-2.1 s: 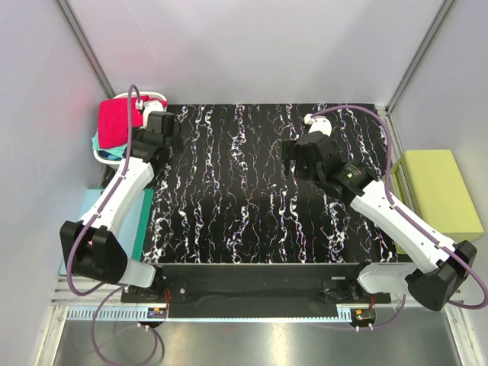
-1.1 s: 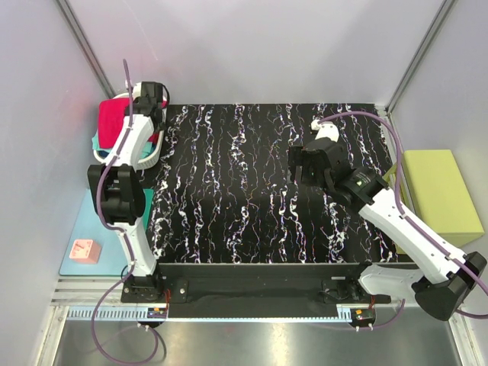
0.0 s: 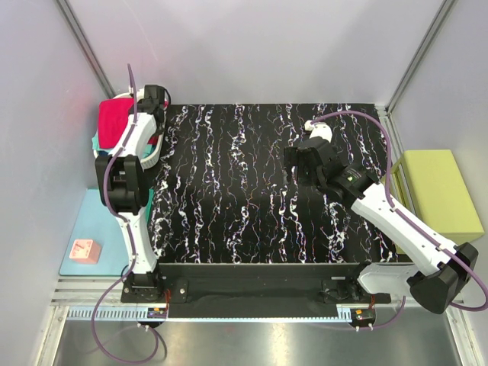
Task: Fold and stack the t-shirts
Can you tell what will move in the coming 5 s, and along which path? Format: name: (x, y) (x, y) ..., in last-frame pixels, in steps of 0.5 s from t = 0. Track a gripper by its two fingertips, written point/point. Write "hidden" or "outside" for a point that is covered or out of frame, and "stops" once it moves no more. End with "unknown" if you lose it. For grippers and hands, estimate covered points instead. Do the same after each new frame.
red t-shirt: (129, 120) (172, 134) (214, 156) (254, 213) (249, 211) stops
robot's left gripper: (146, 138)/(149, 137) (155, 131)/(155, 131) (207, 135)/(207, 135) (217, 184)/(243, 189) (204, 188)/(232, 191) (214, 198)/(241, 202) (210, 202)/(237, 206) (206, 204)/(234, 207) (206, 205)/(233, 209) stops
robot's right gripper: (286, 173)/(314, 172) (284, 175)/(312, 175) (283, 170)/(312, 171) (286, 170)/(314, 171) (288, 210)/(303, 210) (258, 241)/(273, 238) (255, 248)/(269, 245) (259, 243)/(268, 242) (263, 243)/(265, 243) stops

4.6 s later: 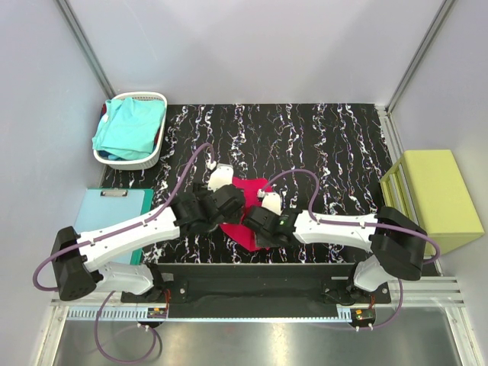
red t-shirt: (249, 211) (249, 211) (273, 204) (303, 195) (302, 179) (303, 170) (306, 172) (309, 175) (297, 176) stops
robot's left gripper: (207, 206)/(234, 210) (207, 208)/(234, 212) (211, 200)/(239, 203) (209, 204)/(237, 209) (214, 204)/(242, 208) (217, 204)/(244, 208) (241, 191)/(269, 198) (232, 188)/(260, 195) (219, 184)/(248, 189) (223, 183)/(252, 187) (250, 179)/(278, 186)
robot's right gripper: (259, 242)/(270, 242) (265, 243)/(265, 243) (264, 191)/(264, 191) (289, 115)/(289, 115) (292, 104)/(292, 104) (305, 85)/(305, 85) (305, 87)/(305, 87) (328, 67)/(328, 67) (288, 90)/(288, 90) (307, 91)/(307, 91) (304, 101)/(304, 101)

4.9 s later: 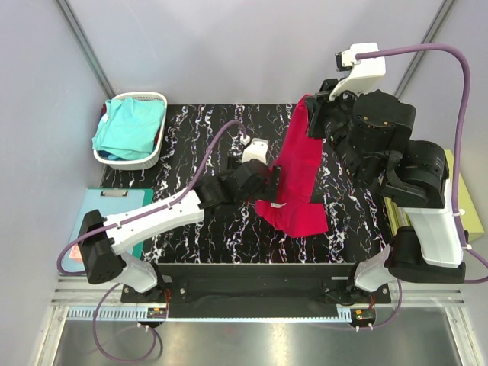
red t-shirt: (294, 178) (297, 177) (279, 178) (221, 162) (222, 166) (229, 180) (229, 188) stops
robot's left gripper: (246, 179)/(274, 186) (263, 183)/(277, 187) (228, 164)/(228, 164) (151, 133)/(151, 133) (173, 128)/(174, 128) (194, 157)/(194, 157) (204, 155)/(204, 155) (193, 145)/(207, 144) (184, 144)/(211, 140) (196, 184)/(222, 184) (192, 189)/(218, 189)
robot's right gripper: (304, 99)/(304, 99) (309, 100)/(309, 100) (317, 97)/(317, 97) (307, 97)/(307, 97) (317, 104)/(317, 104) (299, 128)/(299, 128) (279, 133)/(279, 133) (281, 123)/(287, 124) (273, 146)/(283, 146) (258, 195)/(268, 194) (238, 185)/(247, 184)

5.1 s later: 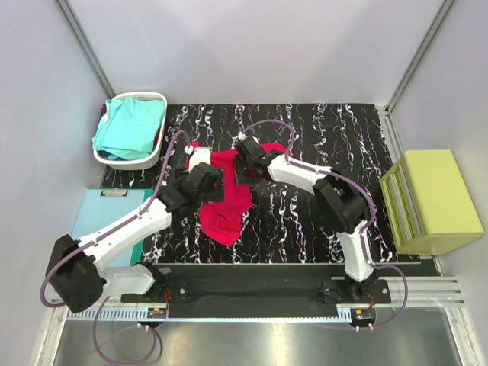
robot's left gripper: (192, 189)/(218, 189) (189, 194)/(215, 193) (190, 195)/(216, 195) (191, 197)/(217, 197) (193, 198)/(218, 198) (193, 199)/(218, 199) (200, 201)/(210, 201) (202, 195)/(219, 194) (208, 192)/(215, 191) (206, 194)/(210, 193) (208, 198)/(208, 198)
robot's right gripper: (237, 184)/(245, 183) (236, 182)/(244, 182) (241, 179)/(249, 179) (243, 178)/(252, 177) (244, 179)/(246, 178) (251, 181)/(251, 181) (253, 179)/(253, 179) (254, 180)/(254, 180) stops

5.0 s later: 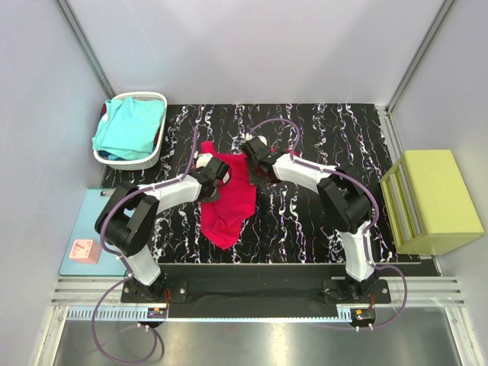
red t-shirt: (232, 191) (233, 171) (234, 150) (254, 155) (267, 181) (256, 166) (244, 145) (221, 156) (175, 180) (206, 181) (206, 185)
robot's left gripper: (208, 198)/(208, 198) (205, 179)/(205, 179) (195, 132)/(195, 132) (198, 114)/(198, 114) (208, 148)/(208, 148) (209, 120)/(209, 120) (193, 87)/(193, 87) (168, 92)/(168, 92) (179, 107)/(179, 107) (197, 108)/(197, 108) (214, 103)/(214, 103)
robot's right gripper: (256, 183)/(256, 183) (258, 165)/(258, 165) (267, 117)/(267, 117) (292, 104)/(292, 104) (284, 149)/(284, 149) (281, 114)/(281, 114) (301, 81)/(301, 81) (317, 83)/(317, 83) (333, 93)/(333, 93) (272, 155)/(286, 153) (251, 174)/(265, 171)

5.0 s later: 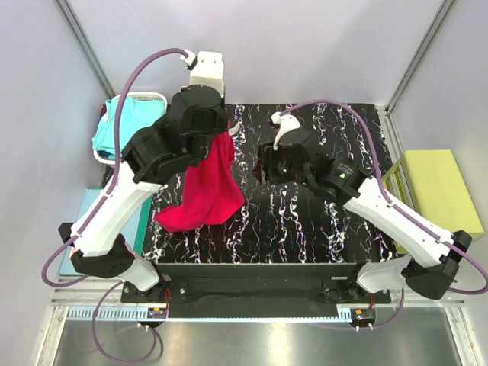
red t-shirt: (206, 185) (210, 185) (212, 185) (210, 185) (216, 175) (245, 145) (245, 146) (253, 153) (240, 149) (242, 145) (249, 140)
robot's left gripper: (213, 103)/(213, 103) (219, 101)/(219, 101) (219, 105)/(219, 105) (217, 105)/(217, 105) (213, 105)/(213, 105) (193, 92)/(193, 92) (180, 97)/(180, 97) (191, 112)/(191, 112) (174, 90)/(174, 90) (196, 87)/(196, 87) (210, 70)/(210, 70)
robot's right gripper: (253, 173)/(267, 170) (237, 176)/(252, 172) (227, 165)/(242, 160) (232, 167)/(239, 165) (244, 161)/(244, 161) (288, 87)/(288, 87) (298, 95)/(298, 95) (314, 99)/(314, 99) (293, 96)/(293, 96) (295, 84)/(295, 84) (293, 74)/(293, 74)

